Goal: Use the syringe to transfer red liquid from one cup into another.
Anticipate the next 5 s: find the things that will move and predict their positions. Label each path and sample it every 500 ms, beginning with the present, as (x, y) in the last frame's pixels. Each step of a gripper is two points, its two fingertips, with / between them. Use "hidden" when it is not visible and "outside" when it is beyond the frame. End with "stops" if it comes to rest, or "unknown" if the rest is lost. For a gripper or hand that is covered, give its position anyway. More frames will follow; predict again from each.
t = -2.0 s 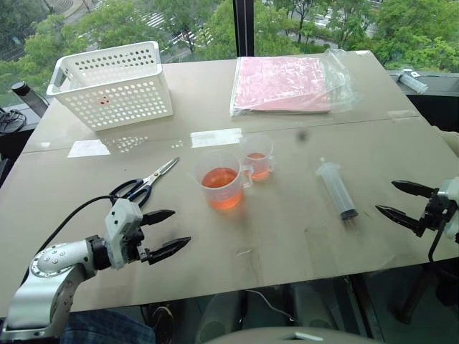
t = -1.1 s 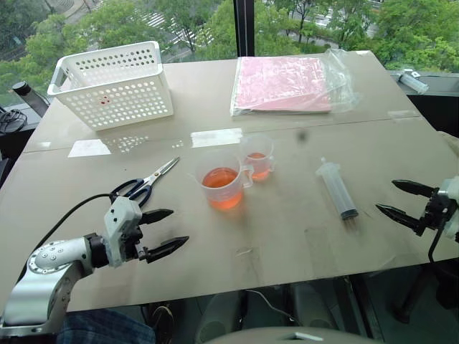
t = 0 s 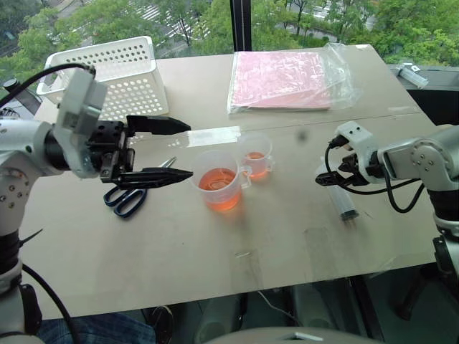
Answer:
clear plastic syringe: (337, 191) (336, 188) (320, 161) (258, 69) (202, 118) (201, 147) (190, 154) (191, 154) (192, 152) (191, 145) (189, 142)
left gripper: (191, 128)/(194, 173) (202, 133)/(201, 181) (202, 131)/(202, 176) (156, 33)/(165, 69) (148, 25)/(149, 57) (166, 87)/(172, 119) (169, 94)/(173, 121) (177, 111)/(179, 121) (186, 113)/(188, 119) (188, 103)/(190, 107) (184, 99)/(186, 103)
right gripper: (337, 168)/(315, 180) (334, 171)/(316, 181) (319, 144)/(301, 153) (264, 39)/(239, 53) (205, 92)/(181, 114) (203, 125)/(183, 145) (191, 132)/(171, 152) (192, 133)/(174, 153) (193, 131)/(174, 152) (194, 125)/(174, 145) (193, 128)/(174, 148)

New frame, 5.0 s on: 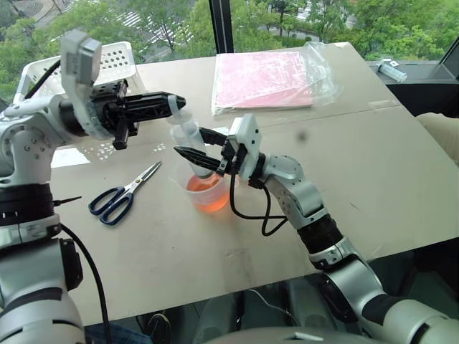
clear plastic syringe: (189, 142) (186, 136) (200, 95) (237, 83) (240, 105) (237, 107) (237, 112) (240, 116) (236, 112) stops
left gripper: (184, 99)/(186, 103) (160, 70)/(166, 92) (146, 56)/(153, 79) (182, 64)/(188, 89) (219, 64)/(226, 87) (237, 59)/(244, 81) (237, 58)/(239, 63) (243, 78)/(246, 83) (234, 46)/(236, 50) (219, 56)/(224, 70) (227, 65)/(231, 81)
right gripper: (193, 128)/(174, 148) (191, 120)/(170, 142) (206, 79)/(180, 97) (242, 66)/(220, 82) (245, 90)/(225, 105) (242, 92)/(222, 108) (240, 99)/(221, 114) (242, 98)/(224, 113) (239, 95)/(219, 110) stops

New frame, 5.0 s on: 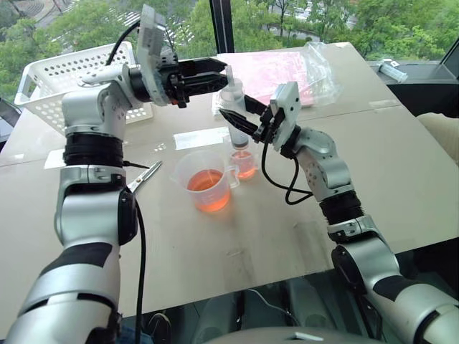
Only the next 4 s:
clear plastic syringe: (235, 111) (234, 115) (231, 103) (228, 92) (226, 80) (222, 77) (214, 95) (203, 144) (192, 192)
left gripper: (227, 65)/(231, 81) (232, 73)/(234, 78) (216, 65)/(220, 76) (200, 58)/(206, 74) (198, 65)/(204, 84) (222, 83)/(229, 98) (214, 109)/(224, 122) (175, 155)/(193, 165) (136, 201)/(161, 209)
right gripper: (238, 94)/(219, 110) (236, 97)/(217, 113) (235, 83)/(214, 98) (234, 70)/(211, 84) (232, 56)/(207, 69) (228, 51)/(202, 65) (251, 68)/(218, 87) (303, 116)/(278, 134) (356, 163)/(338, 180)

